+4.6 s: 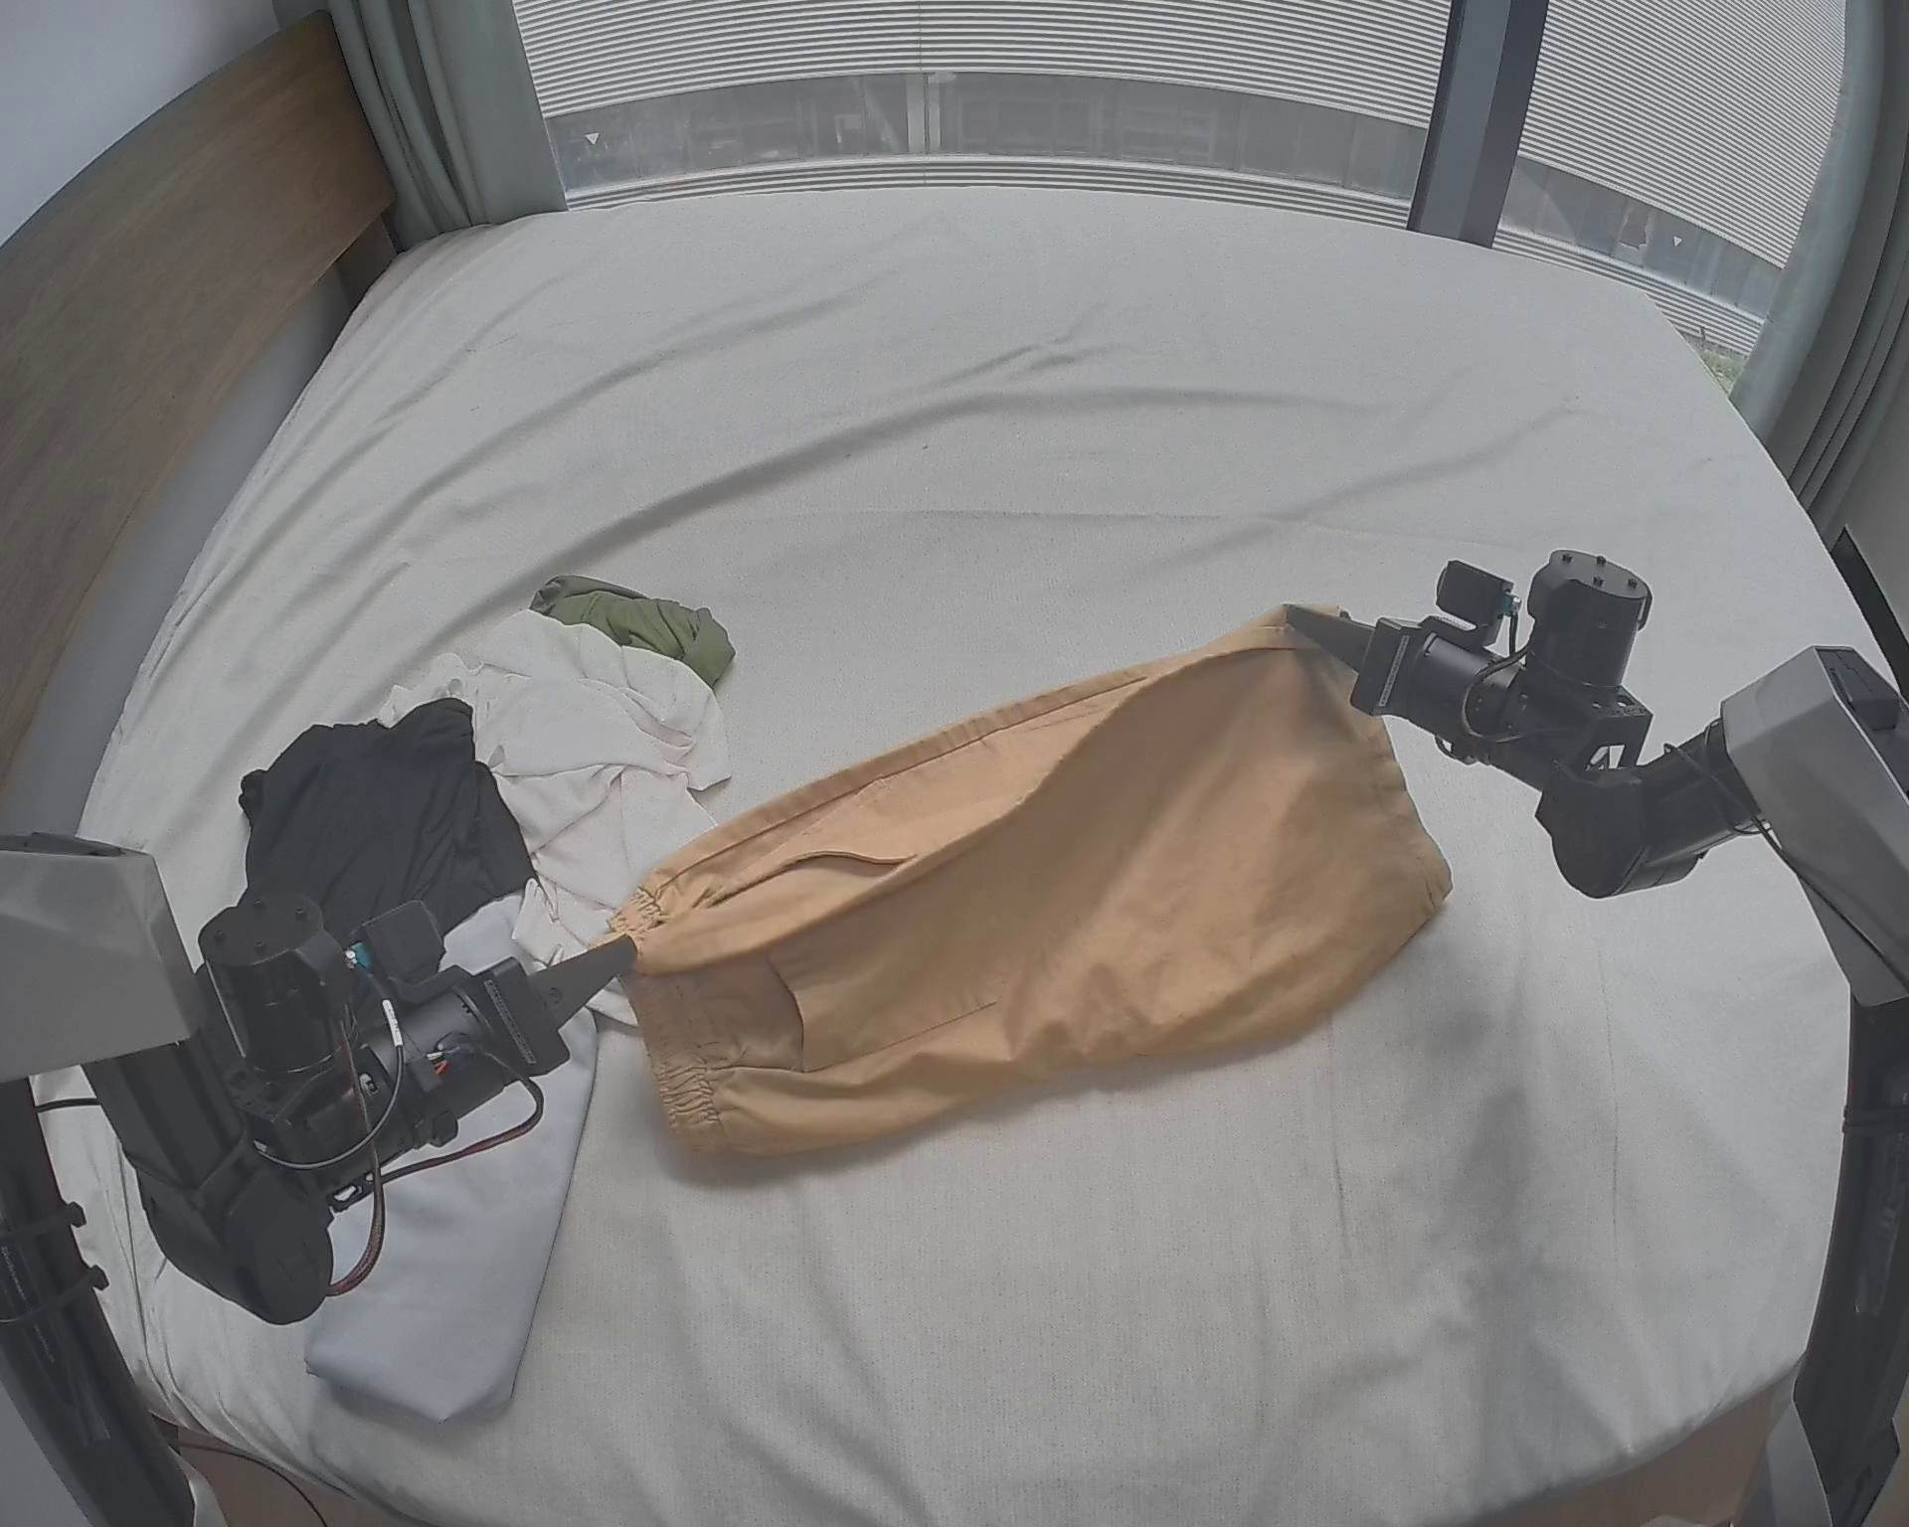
robot's left gripper: (596, 959)/(634, 945) (564, 933)/(648, 899) (590, 918)/(675, 886) (636, 944)/(739, 964) (638, 936)/(745, 967) (637, 941)/(748, 981) (640, 953)/(752, 993) (641, 961)/(753, 1000) stops
robot's right gripper: (1292, 606)/(1303, 607) (1255, 583)/(1334, 595) (1311, 686)/(1387, 696) (1405, 764)/(1469, 768) (1395, 822)/(1461, 829) (1381, 888)/(1449, 900) (1357, 943)/(1427, 957) (1339, 945)/(1410, 967) (1290, 906)/(1357, 939) (1241, 873)/(1306, 908) (1268, 906)/(1275, 909)

